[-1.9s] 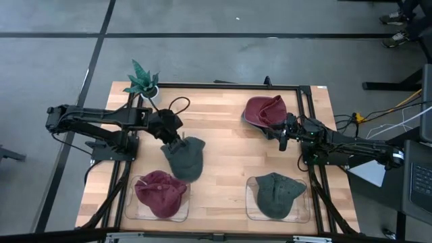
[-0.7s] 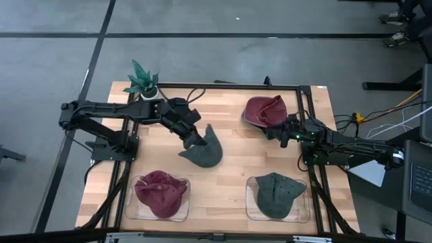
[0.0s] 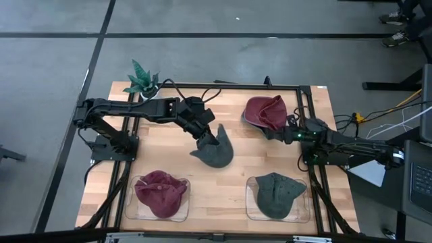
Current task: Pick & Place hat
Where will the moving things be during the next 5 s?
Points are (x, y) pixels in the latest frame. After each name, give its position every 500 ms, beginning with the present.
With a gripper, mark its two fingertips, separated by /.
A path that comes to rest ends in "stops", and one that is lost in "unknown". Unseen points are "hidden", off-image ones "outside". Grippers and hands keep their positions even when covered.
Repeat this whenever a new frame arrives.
dark green baseball cap: (215, 148) (214, 148) (213, 149) (215, 143) (216, 146) (216, 146) (218, 148) (217, 151) (210, 150) (208, 155) (208, 155)
robot's right gripper: (266, 134)/(265, 133) (264, 124)/(263, 118) (246, 124)/(245, 116) (230, 135)/(228, 128) (224, 136)/(222, 129) (226, 138)/(224, 131) (225, 133)/(223, 126) (224, 141)/(221, 135) (221, 143)/(218, 137) (216, 142)/(213, 135) (214, 145)/(212, 139)

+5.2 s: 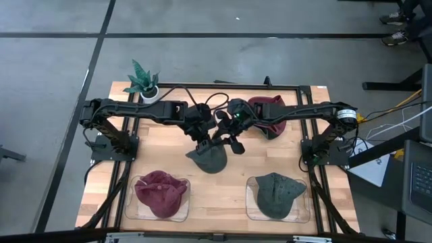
dark green baseball cap: (209, 155) (210, 156) (220, 158) (233, 147) (249, 140) (263, 141) (268, 164) (268, 182) (273, 195) (276, 197) (277, 197)
robot's left gripper: (213, 145)/(213, 146) (213, 146)/(213, 148) (211, 143)/(212, 148) (204, 138)/(206, 144) stops
robot's right gripper: (214, 145)/(212, 140) (214, 143)/(214, 143) (223, 144)/(223, 144) (238, 140)/(238, 140) (253, 123)/(253, 123) (269, 127)/(269, 127) (277, 151)/(277, 151) (275, 179)/(275, 179) (278, 190)/(278, 190) (286, 192)/(286, 192) (287, 191)/(287, 191)

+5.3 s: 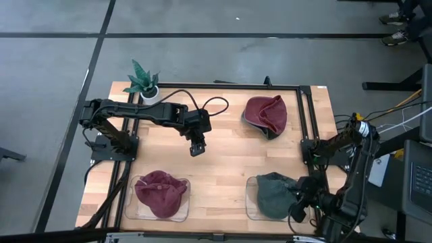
robot's right gripper: (289, 189)/(289, 189) (290, 191)/(291, 189) (288, 190)/(292, 185) (292, 182)/(298, 174) (284, 159)/(290, 149) (275, 135)/(283, 126) (272, 131)/(280, 123) (262, 125)/(268, 116) (259, 125)/(263, 116) (256, 126)/(259, 116) (265, 129)/(268, 120)

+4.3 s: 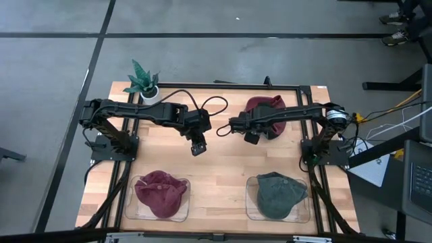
maroon baseball cap: (266, 113) (266, 113) (266, 113) (266, 113) (261, 113) (246, 101) (231, 87) (225, 71) (223, 63) (222, 61) (220, 63)
dark green baseball cap: (263, 120) (263, 120) (263, 120) (263, 120) (259, 123) (256, 124) stops
robot's left gripper: (204, 138)/(206, 145) (204, 136)/(206, 143) (204, 136)/(206, 142) (204, 136)/(206, 142) (204, 136)/(207, 142) (202, 118)/(205, 125) (198, 108)/(203, 116) (197, 98)/(200, 106) (199, 80)/(202, 88) (200, 72)/(204, 79) (197, 69)/(201, 76)
robot's right gripper: (256, 125)/(259, 116) (260, 128)/(263, 118) (261, 126)/(263, 118) (259, 120)/(259, 120) (255, 117)/(256, 117) (244, 107)/(244, 106) (236, 82)/(236, 82) (236, 65)/(236, 65) (239, 56)/(238, 56) (239, 55)/(238, 55) (233, 59)/(233, 59)

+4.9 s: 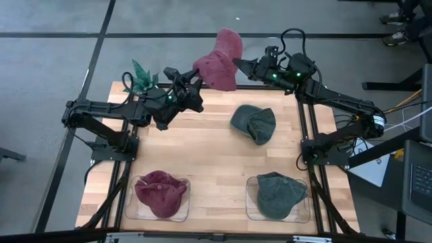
maroon baseball cap: (220, 62) (218, 68) (218, 78) (220, 95) (222, 122) (218, 136) (207, 143) (208, 142) (211, 140) stops
robot's left gripper: (198, 69)/(203, 76) (198, 76)/(198, 77) (198, 80)/(198, 81) (203, 95)/(203, 96) (209, 124)/(209, 125) (206, 134)/(206, 135) (207, 133)/(206, 134) (207, 132)/(206, 133) (207, 129)/(206, 131) stops
robot's right gripper: (233, 59)/(233, 59) (233, 60)/(233, 61) (229, 76)/(229, 75) (231, 99)/(232, 96) (246, 115)/(247, 112) (252, 118)/(252, 114) (263, 122)/(262, 117) (279, 138)/(278, 132) (283, 129)/(284, 126) (277, 141)/(276, 136) (276, 148)/(274, 142)

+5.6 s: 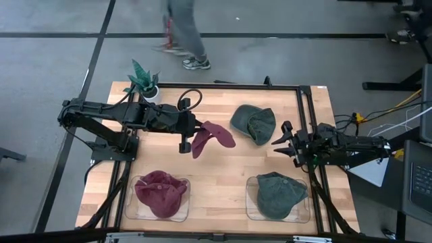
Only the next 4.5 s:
maroon baseball cap: (213, 138) (209, 151) (202, 157) (192, 152) (185, 150) (182, 161) (163, 179) (145, 204) (133, 216) (138, 215)
robot's left gripper: (207, 126)/(207, 128) (207, 136)/(206, 137) (197, 147)/(197, 148) (193, 138)/(193, 138) (191, 137)/(190, 137) (179, 153)/(179, 152) (167, 170)/(167, 170) (140, 211)/(140, 211) (122, 223)/(123, 222) (124, 220)/(125, 219)

